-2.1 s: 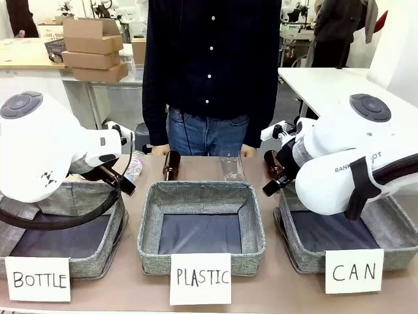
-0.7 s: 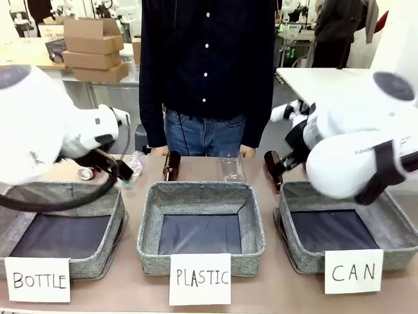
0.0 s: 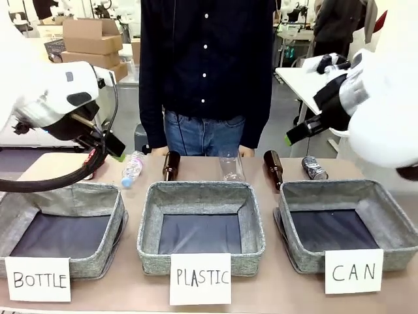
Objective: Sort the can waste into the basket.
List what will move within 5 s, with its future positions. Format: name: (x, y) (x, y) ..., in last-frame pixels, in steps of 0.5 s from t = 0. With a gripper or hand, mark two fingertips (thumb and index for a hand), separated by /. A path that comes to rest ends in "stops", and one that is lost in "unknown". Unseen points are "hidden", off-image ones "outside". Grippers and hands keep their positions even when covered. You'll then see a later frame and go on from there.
brown glass bottle: (274, 169) (274, 169) (274, 169) (274, 169) (260, 121) (223, 2) hidden hidden hidden hidden hidden
hand on the left: (165, 156)/(160, 162) (165, 156)/(160, 162) (164, 156)/(160, 162) (164, 156)/(159, 162) (163, 156)/(158, 161) (163, 155)/(159, 161) (187, 127)/(184, 135) (213, 62)/(212, 72) (192, 83)/(184, 91) (159, 127)/(141, 133) (126, 171)/(98, 175)
hand on the right: (240, 156)/(245, 162) (240, 156)/(245, 162) (250, 143)/(254, 151) (260, 147)/(268, 153) (252, 121)/(266, 122) (223, 3)/(229, 1) outside outside outside outside outside
robot's left gripper: (124, 158)/(95, 146) (102, 113)/(94, 128) (49, 69)/(55, 102) (62, 78)/(66, 109) (59, 77)/(63, 108) (61, 80)/(64, 110) (79, 115)/(57, 130) (75, 102)/(58, 119) (26, 87)/(17, 101) stops
robot's right gripper: (314, 130)/(287, 139) (338, 113)/(332, 91) (359, 107)/(368, 71) stops

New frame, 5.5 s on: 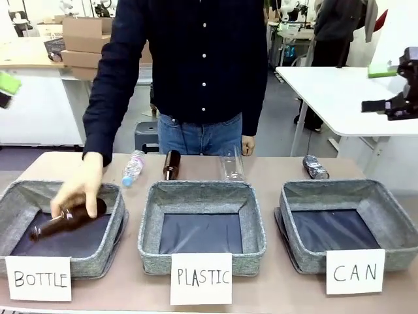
red can: hidden (92, 164) (92, 164) (92, 164) (92, 164) (92, 164) (92, 164) (92, 164) (94, 164) (89, 155) (82, 144)
brown glass bottle: (69, 218) (73, 235) (77, 235) stops
hand on the left: (93, 216)/(55, 217) (92, 222)/(61, 226) (114, 170)/(97, 178) (164, 153)/(158, 158) (156, 155)/(150, 159) (158, 155)/(152, 160) (162, 155)/(157, 160) stops
hand on the right: (244, 152)/(248, 156) (242, 152)/(244, 155) (240, 153)/(244, 157) (231, 151)/(235, 156) (227, 152)/(230, 157) (223, 153)/(233, 159) (220, 153)/(239, 161) (217, 154)/(243, 163) outside outside outside
robot's left gripper: (21, 91)/(13, 103) (29, 88)/(21, 101) (40, 97)/(20, 106) (74, 150)/(50, 151) (83, 146)/(62, 149) (91, 152)/(71, 151) (95, 161)/(76, 162) (105, 165)/(87, 166) (99, 168)/(96, 168) (101, 166)/(92, 166) (97, 145)/(89, 146)

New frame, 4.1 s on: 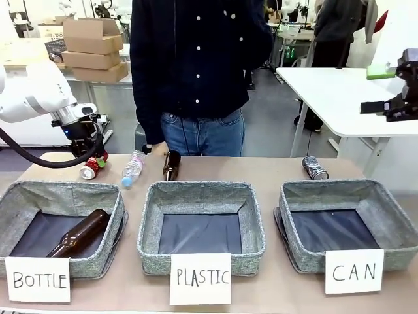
red can: (94, 164) (88, 153) (81, 142) (84, 142) (93, 150) (181, 164) (298, 180) (318, 185) (328, 180) (334, 187) (335, 230)
brown glass bottle: (171, 167) (171, 167) (171, 167) (171, 167) (171, 167) (171, 167) (171, 167) (171, 167) (171, 167) hidden (221, 5)
hand on the left: (167, 154)/(161, 160) (165, 154)/(160, 159) (163, 154)/(158, 159) (160, 154)/(155, 160) (157, 155)/(151, 161) outside outside outside (179, 144)/(165, 155) outside (216, 4)/(221, 2)
hand on the right: outside outside (206, 206)/(205, 228) (214, 191)/(214, 207) (227, 165)/(229, 172) (231, 154)/(234, 158) (230, 155)/(234, 158) (233, 155)/(237, 158) outside outside (242, 155)/(246, 158)
robot's left gripper: (103, 167)/(92, 167) (100, 164)/(91, 165) (95, 140)/(88, 141) (47, 192)/(54, 188) (65, 174)/(68, 171) (193, 142)/(194, 134) (322, 207)/(322, 193) (320, 197)/(319, 184) (335, 192)/(334, 178) (339, 190)/(337, 176) (338, 189)/(333, 164)
robot's right gripper: (359, 108)/(366, 73) (359, 108)/(366, 73) (359, 108)/(366, 73) (360, 108)/(366, 73) (361, 107)/(368, 73) outside outside outside stops

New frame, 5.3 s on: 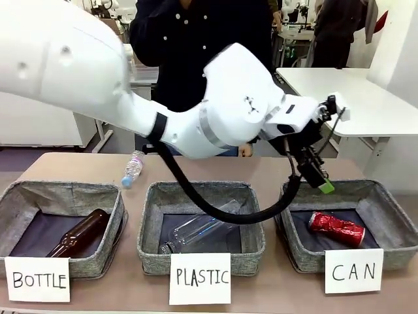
brown glass bottle: hidden hidden hidden hidden hidden (145, 68) (44, 211) (52, 234) stops
hand on the left: outside outside outside outside outside (158, 73)/(131, 58) (56, 202)/(28, 206) (81, 209)/(55, 215) (165, 154)/(159, 159) (155, 155)/(148, 159) (157, 154)/(150, 158)
hand on the right: (240, 154)/(244, 158) (239, 154)/(244, 158) (239, 154)/(244, 158) (238, 154)/(243, 158) (238, 155)/(243, 159) (240, 155)/(243, 158) (239, 154)/(243, 158) (237, 154)/(241, 157) (229, 154)/(234, 158) stops
robot's left gripper: (331, 190)/(323, 165) (257, 167)/(240, 151) (128, 132)/(132, 140) (48, 88)/(72, 108) (63, 95)/(83, 113) stops
robot's right gripper: outside outside (349, 113)/(347, 87) (302, 126)/(294, 97) (308, 121)/(300, 93) (308, 121)/(300, 93) (305, 128)/(288, 107) (343, 140)/(311, 134) (349, 141)/(316, 135) (338, 157)/(311, 153) (327, 170)/(302, 165)

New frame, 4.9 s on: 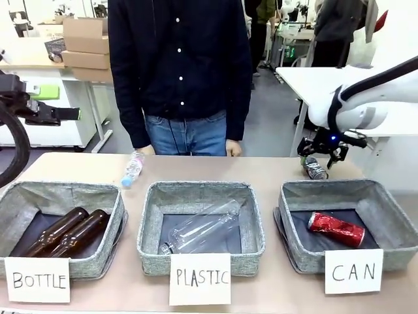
black and silver can: (315, 168) (315, 168) (313, 169) (319, 154) (327, 147) (345, 170) (340, 202) (322, 232) (322, 235) stops
small plastic bottle with blue cap: (133, 169) (133, 169) (139, 169) hidden hidden (165, 222) (164, 226) (164, 231) stops
hand on the left: (153, 155)/(147, 160) (170, 148)/(163, 150) (150, 162)/(129, 166) outside outside (181, 208)/(150, 222) (182, 169)/(166, 182) (179, 121)/(180, 133) (155, 146)/(151, 153) (147, 156)/(141, 161) (153, 156)/(147, 161)
hand on the right: (228, 154)/(233, 157) (236, 155)/(240, 158) (241, 155)/(246, 158) (241, 155)/(245, 159) (241, 155)/(245, 159) (241, 154)/(245, 157) (239, 154)/(243, 158) (234, 155)/(239, 158) (228, 155)/(233, 157) stops
robot's right gripper: (329, 168)/(303, 164) (319, 173)/(303, 169) (317, 174)/(305, 172) (317, 170)/(307, 168) (334, 145)/(321, 141) (360, 179)/(349, 177) (364, 181)/(340, 178) (361, 180)/(339, 176) (352, 172)/(331, 162) (337, 111)/(344, 71) (333, 116)/(338, 78)

